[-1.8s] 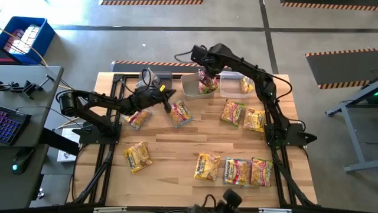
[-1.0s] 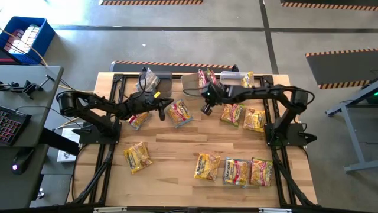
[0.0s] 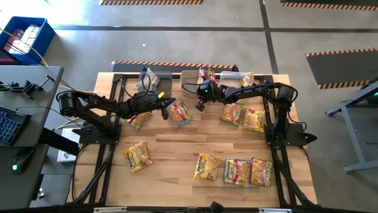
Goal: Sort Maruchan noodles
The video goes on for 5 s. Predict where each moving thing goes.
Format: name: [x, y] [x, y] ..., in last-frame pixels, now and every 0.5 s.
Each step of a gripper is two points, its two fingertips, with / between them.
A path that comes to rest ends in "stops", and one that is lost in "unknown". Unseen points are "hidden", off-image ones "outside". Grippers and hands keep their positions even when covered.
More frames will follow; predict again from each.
noodle packet in clear zip bag: [180, 113] [180, 113] [180, 113] [180, 113] [180, 113] [181, 115] [184, 123] [184, 124] [183, 126] [181, 125] [182, 122]
robot's left gripper: [176, 99]/[176, 99] [176, 99]/[176, 99] [179, 110]/[179, 110] [178, 117]/[178, 118] [179, 111]/[180, 111] [179, 118]/[179, 118] [181, 126]/[181, 126] [186, 127]/[186, 131] [189, 128]/[189, 135] [189, 132]/[189, 133] [188, 125]/[188, 125]
robot's right gripper: [197, 94]/[197, 94] [197, 95]/[197, 95] [197, 106]/[197, 106] [198, 109]/[198, 109] [195, 112]/[195, 112] [195, 113]/[195, 113] [195, 115]/[196, 113] [196, 115]/[198, 111] [197, 116]/[198, 111] [197, 116]/[198, 111] [196, 124]/[198, 122]

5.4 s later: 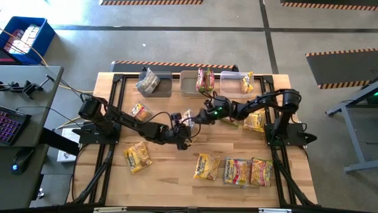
noodle packet in clear zip bag: [185, 121] [185, 118] [176, 114] [172, 99] [170, 92] [167, 93] [166, 93] [166, 93] [165, 96] [170, 107] [179, 114]
robot's left gripper: [191, 127]/[191, 127] [190, 128]/[190, 128] [184, 121]/[184, 122] [170, 113]/[171, 115] [168, 104]/[172, 110] [166, 99]/[170, 105] [169, 102]/[169, 102] [166, 103]/[166, 103] [164, 106]/[164, 106] [165, 111]/[165, 111] [169, 115]/[169, 115]
robot's right gripper: [191, 121]/[194, 123] [181, 122]/[183, 123] [177, 119]/[177, 118] [173, 100]/[173, 100] [171, 93]/[172, 94] [167, 94]/[167, 95] [166, 96]/[167, 96] [169, 99]/[170, 96] [173, 97]/[172, 93] [180, 90]/[178, 86] [197, 106]/[195, 100]

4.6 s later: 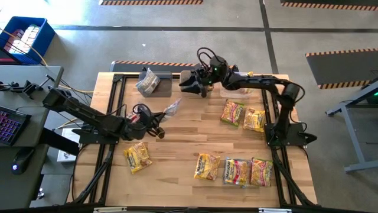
noodle packet in clear zip bag: [171, 110] [181, 115] [186, 115] [188, 110] [188, 106] [188, 101] [188, 97] [186, 94] [184, 92] stops
robot's left gripper: [166, 113]/[166, 113] [173, 117]/[173, 117] [179, 113]/[179, 113] [178, 105]/[178, 105] [177, 100]/[177, 100] [177, 98]/[177, 98] [176, 93]/[176, 93] [173, 91]/[173, 91] [172, 92]/[172, 92] stops
robot's right gripper: [182, 91]/[180, 86] [198, 108]/[196, 102] [199, 115]/[196, 108] [198, 115]/[194, 107] [199, 106]/[195, 99] [200, 107]/[195, 97] [198, 108]/[194, 97] [194, 104]/[190, 92] [195, 101]/[191, 89] [196, 104]/[191, 91] [188, 104]/[184, 91]

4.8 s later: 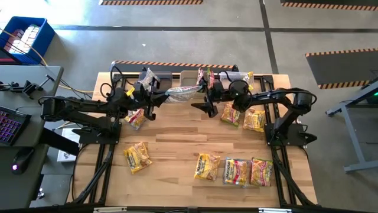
noodle packet in clear zip bag: [182, 93] [182, 95] [182, 96] [181, 97] [180, 100] [180, 102] [180, 102] [180, 102] [175, 97] [160, 79] [157, 76]
robot's left gripper: [170, 92]/[170, 92] [170, 93]/[170, 93] [171, 93]/[171, 94] [167, 95]/[167, 100] [167, 92]/[168, 101] [176, 99]/[177, 108] [176, 96]/[178, 105] [177, 100]/[178, 109] [175, 98]/[175, 99] [154, 78]/[154, 78] [153, 75]/[153, 75]
robot's right gripper: [192, 104]/[188, 91] [187, 104]/[183, 91] [187, 102]/[185, 95] [192, 96]/[189, 92] [186, 104]/[184, 100] [185, 106]/[184, 101] [185, 106]/[184, 101] [184, 108]/[182, 103] [183, 104]/[182, 98] [189, 93]/[189, 87] [190, 94]/[190, 87]

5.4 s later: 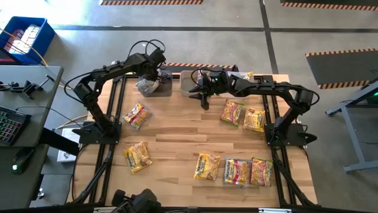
pink and green noodle packet: [232, 112] [232, 112] [232, 112] [232, 112] [232, 112] [232, 112] [232, 112] [232, 112] [232, 112] [232, 112] [217, 116]
yellow noodle packet: [254, 120] [254, 120] [254, 120] [254, 120] [254, 120] [254, 120] [254, 120] [254, 120] [254, 120] [254, 120] [238, 125]
robot's left gripper: [153, 77]/[153, 77] [150, 81]/[150, 81] [148, 79]/[149, 80] [144, 79]/[148, 80] [140, 76]/[144, 78] [153, 76]/[155, 77] [172, 100]/[173, 101] [178, 110]/[178, 110] stops
robot's right gripper: [189, 97]/[189, 93] [189, 95]/[189, 94] [190, 96]/[190, 95] [190, 97]/[190, 96] [190, 97]/[190, 96] [195, 93]/[195, 93] [210, 102]/[210, 102] [231, 116]/[232, 115] [250, 118]/[253, 117] [249, 122]/[249, 122] [227, 133]/[227, 133]

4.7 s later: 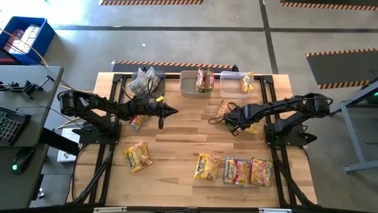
pink and green noodle packet: [227, 114] [210, 117] [204, 118] stops
yellow noodle packet: [248, 121] [232, 128] [225, 130] [217, 130] [213, 131] [212, 133] [212, 132] [208, 136] [205, 137] stops
robot's left gripper: [179, 111]/[179, 111] [179, 111]/[179, 111] [179, 112]/[179, 112] [179, 112]/[179, 112] [181, 113]/[181, 113] [190, 124]/[190, 126] [200, 127]/[200, 131] [200, 127]/[200, 131] [194, 127]/[194, 133] [194, 129]/[193, 136] [194, 132]/[194, 135]
robot's right gripper: [242, 125]/[243, 125] [223, 135]/[223, 135] [233, 132]/[233, 131] [225, 133]/[225, 133] [219, 134]/[219, 134] [213, 135]/[213, 135] [221, 127]/[221, 127] [213, 134]/[213, 134] [210, 135]/[210, 135] stops

